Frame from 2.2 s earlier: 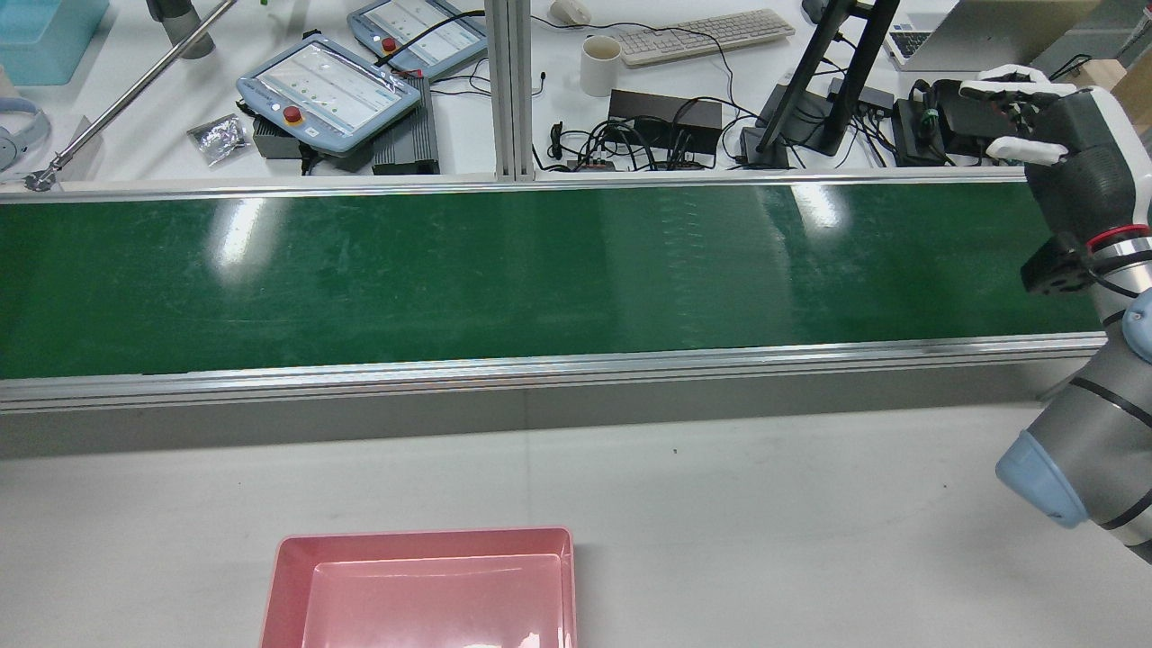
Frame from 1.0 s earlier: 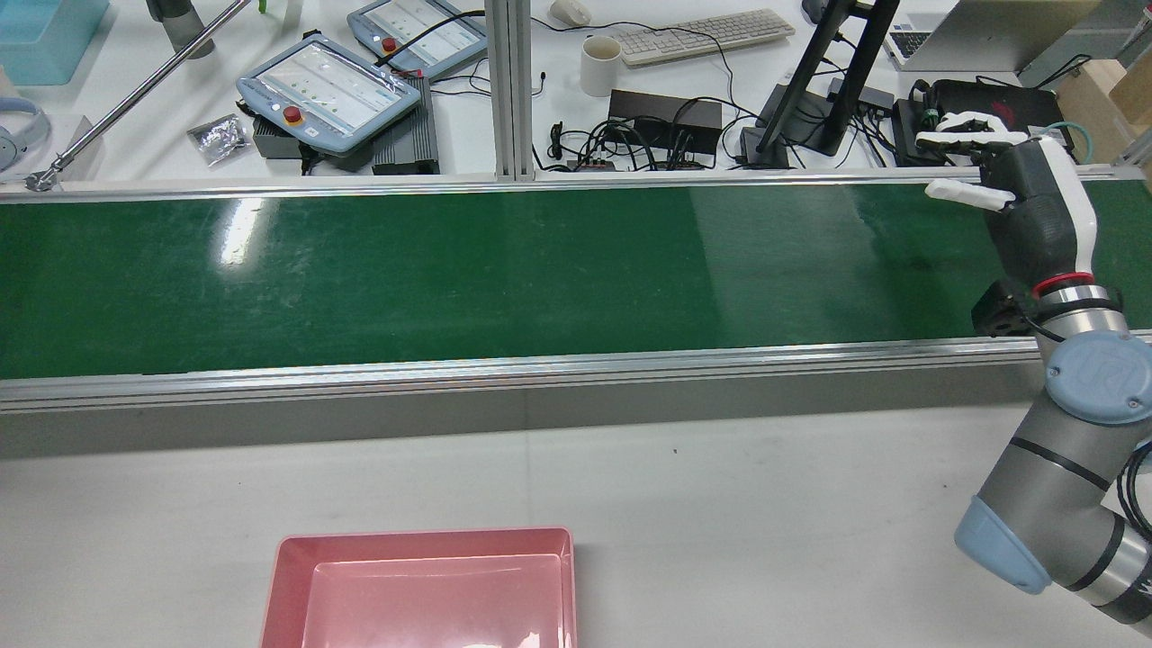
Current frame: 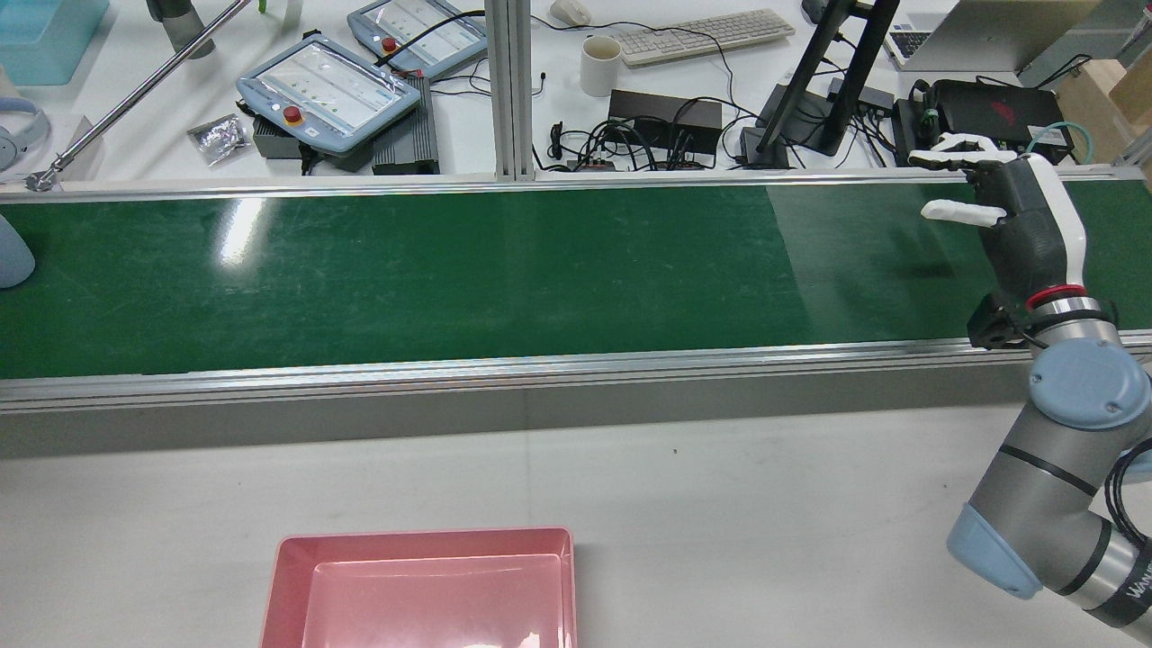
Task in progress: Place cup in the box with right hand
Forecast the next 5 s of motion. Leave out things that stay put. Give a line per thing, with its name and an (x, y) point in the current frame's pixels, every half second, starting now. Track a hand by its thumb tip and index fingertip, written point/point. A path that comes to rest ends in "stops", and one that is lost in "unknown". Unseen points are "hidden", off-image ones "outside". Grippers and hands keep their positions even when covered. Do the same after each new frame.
light blue plastic cup: (2, 248) (36, 241) (71, 234) (115, 231) (163, 230) (213, 228) (264, 226) (312, 225) (361, 223) (409, 221) (456, 221)
five-fingered robot hand: (923, 211)/(909, 158) (916, 198)/(899, 147) (909, 186)/(889, 137) (903, 186)/(882, 139) (898, 191)/(878, 146) (895, 194)/(875, 150) (893, 190)/(873, 149) (885, 182)/(868, 156) (877, 173)/(862, 163) (868, 193)/(851, 170) (865, 217)/(849, 174)

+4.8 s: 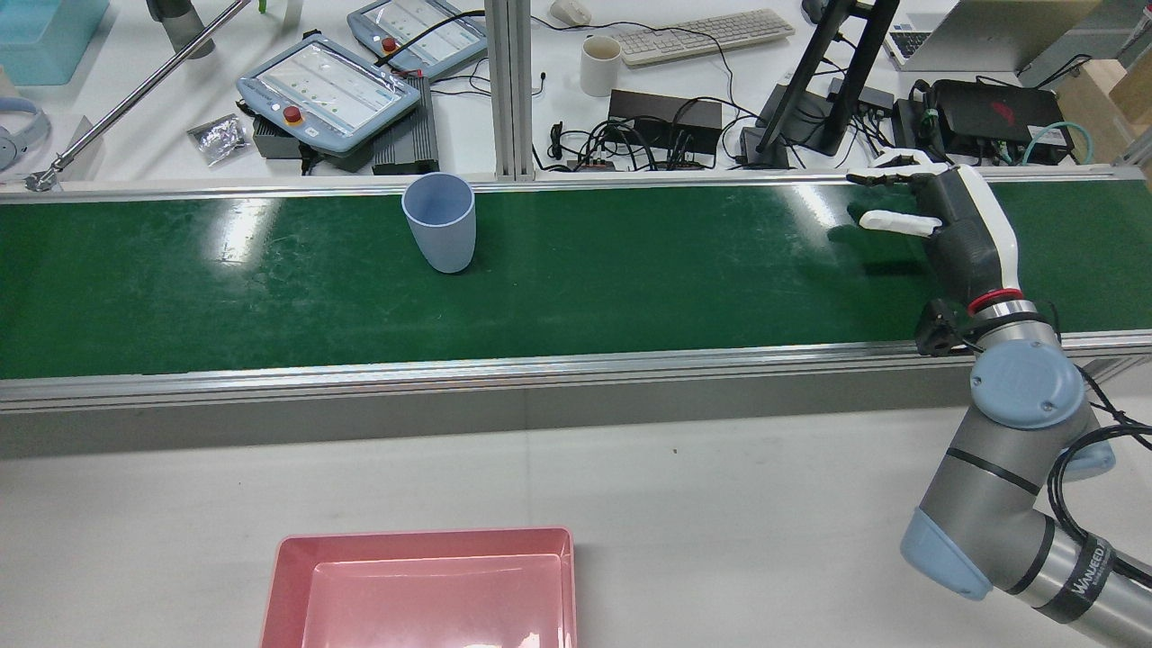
light blue plastic cup: (441, 221) (488, 220) (535, 219) (581, 217) (627, 216) (670, 214) (715, 214) (756, 212) (794, 212) (826, 210) (851, 203)
five-fingered robot hand: (862, 220)/(846, 176) (868, 213)/(854, 170) (862, 218)/(850, 173) (859, 221)/(847, 176) (853, 219)/(844, 175) (830, 210)/(825, 167) (833, 220)/(826, 176) (828, 223)/(821, 180) (828, 225)/(820, 180) (830, 225)/(825, 180) (839, 216)/(838, 172)

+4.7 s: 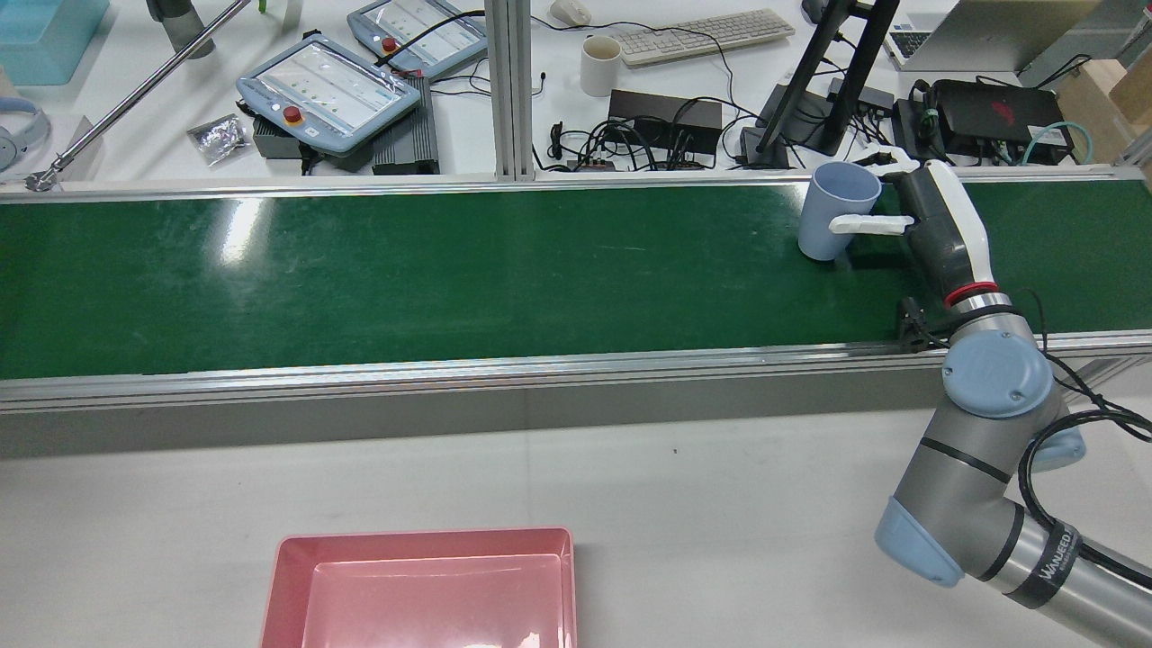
light blue plastic cup: (837, 209) (862, 198) (876, 175) (749, 266) (612, 367) (559, 457) (520, 546) hidden hidden hidden hidden
five-fingered robot hand: (832, 225)/(828, 180) (846, 209)/(845, 166) (861, 187)/(864, 139) (744, 305)/(726, 225) (618, 433)/(574, 319) (561, 497)/(514, 397) (517, 550)/(468, 471) (579, 491)/(528, 421) (728, 341)/(671, 271) (871, 201)/(815, 136) (985, 104)/(947, 56)

